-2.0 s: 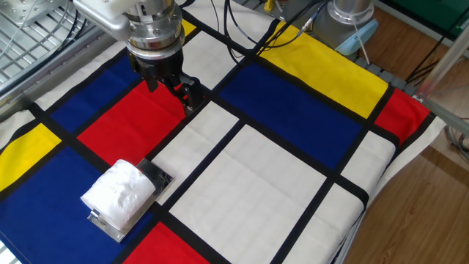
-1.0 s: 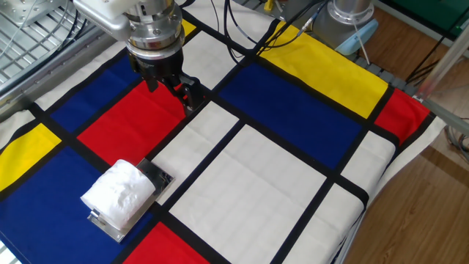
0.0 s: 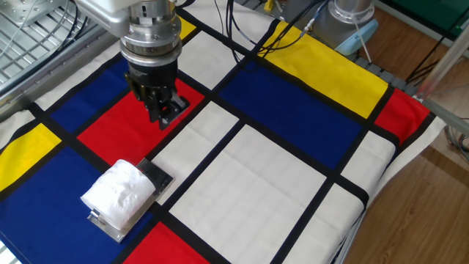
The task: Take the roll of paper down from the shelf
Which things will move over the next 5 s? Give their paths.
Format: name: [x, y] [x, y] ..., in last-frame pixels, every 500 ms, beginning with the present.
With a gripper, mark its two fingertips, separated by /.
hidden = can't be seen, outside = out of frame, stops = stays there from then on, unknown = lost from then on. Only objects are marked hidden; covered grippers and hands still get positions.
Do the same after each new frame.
black two-finger gripper: [153, 121]/[163, 128] [147, 122]/[156, 130] [144, 120]/[153, 128] [146, 121]/[155, 129] [148, 121]/[157, 129] [143, 126]/[153, 134] [140, 129]/[150, 137] [138, 132]/[148, 140] [140, 133]/[150, 141] [140, 136]/[149, 144] [137, 145]/[147, 153]

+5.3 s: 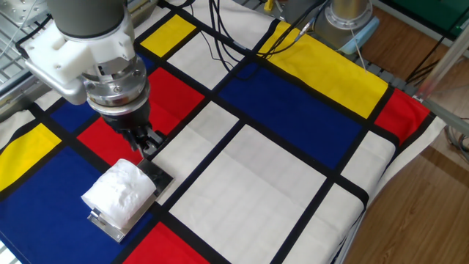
black two-finger gripper: [135, 150]/[145, 158] [129, 153]/[139, 161] [127, 151]/[137, 159] [126, 154]/[136, 162] [122, 156]/[131, 164] [121, 154]/[130, 164] [126, 150]/[135, 159] [131, 155]/[140, 164] [135, 152]/[147, 163] [134, 144]/[151, 159] [133, 142]/[153, 158]

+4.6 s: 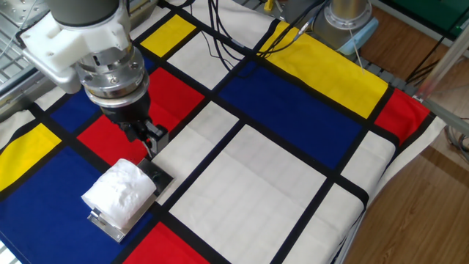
black two-finger gripper: [133, 143]/[152, 158] [133, 142]/[154, 158] [126, 144]/[148, 160] [115, 150]/[137, 166] [105, 155]/[127, 172] [106, 163]/[128, 180] [101, 173]/[123, 190] [101, 174]/[123, 192] [105, 183]/[128, 201] stops

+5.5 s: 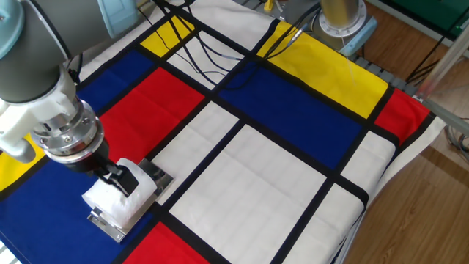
black two-finger gripper: [105, 179]/[127, 197] [105, 180]/[127, 199] [105, 182]/[128, 200] [107, 182]/[130, 200] [109, 185]/[132, 203] stops

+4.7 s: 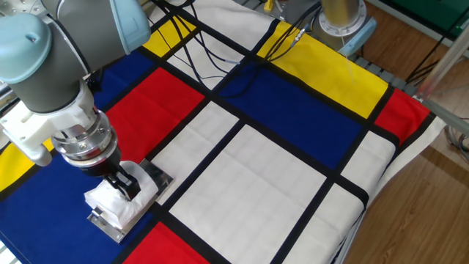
white paper roll: [122, 195] [122, 195] [125, 193] [128, 192] [128, 189] [126, 188] [126, 185] [127, 181] [128, 177] [128, 175] [129, 173]
black two-finger gripper: [111, 186]/[129, 202] [111, 186]/[130, 202] [114, 184]/[133, 199] [116, 183]/[134, 198] [116, 180]/[135, 196] [115, 179]/[133, 194] [116, 176]/[134, 191] [117, 171]/[135, 187] [117, 168]/[136, 183] [118, 165]/[137, 181] [119, 163]/[138, 178]

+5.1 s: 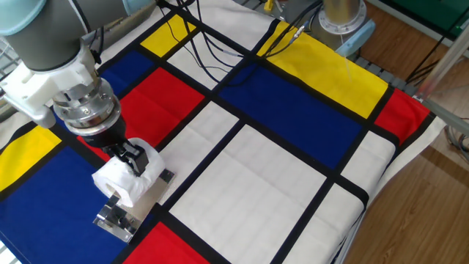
white paper roll: [129, 172] [129, 172] [141, 163] [157, 150] [164, 142] [169, 138] [177, 133] [184, 127] [185, 129] [185, 133] [185, 136]
black two-finger gripper: [119, 162]/[138, 177] [119, 162]/[138, 177] [132, 153]/[150, 168] [148, 138]/[166, 153] [155, 130]/[173, 144] [159, 125]/[178, 139] [169, 119]/[187, 133] [177, 113]/[195, 127] [174, 113]/[196, 127] [168, 113]/[196, 128] [163, 114]/[196, 129]

